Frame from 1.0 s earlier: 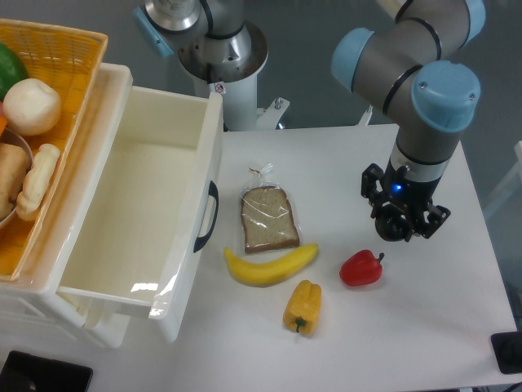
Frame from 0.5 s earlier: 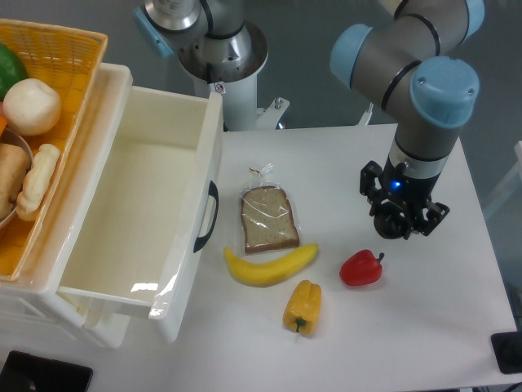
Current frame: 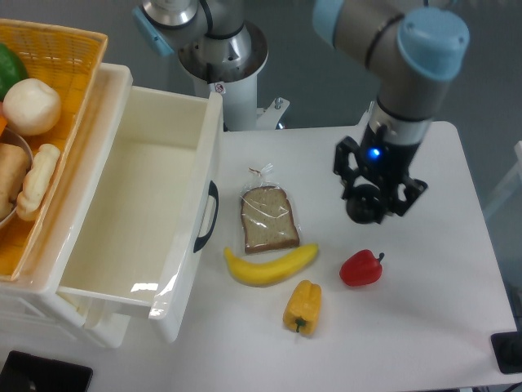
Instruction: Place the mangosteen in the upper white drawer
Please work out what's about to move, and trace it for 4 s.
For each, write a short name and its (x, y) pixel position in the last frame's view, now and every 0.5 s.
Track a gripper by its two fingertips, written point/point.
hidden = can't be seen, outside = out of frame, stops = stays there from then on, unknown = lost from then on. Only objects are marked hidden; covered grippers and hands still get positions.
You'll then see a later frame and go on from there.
dark round mangosteen: (365, 205) (279, 180) (194, 169) (135, 175) (126, 190) (121, 195) (109, 201) (98, 194) (90, 184)
gripper: (365, 210)/(365, 210) (276, 184)/(276, 184) (185, 171)/(184, 170) (130, 173)/(129, 171) (126, 193)/(125, 190) (127, 209)/(117, 183) (131, 214)/(114, 169) (182, 203)/(153, 162) (329, 192)/(284, 163)

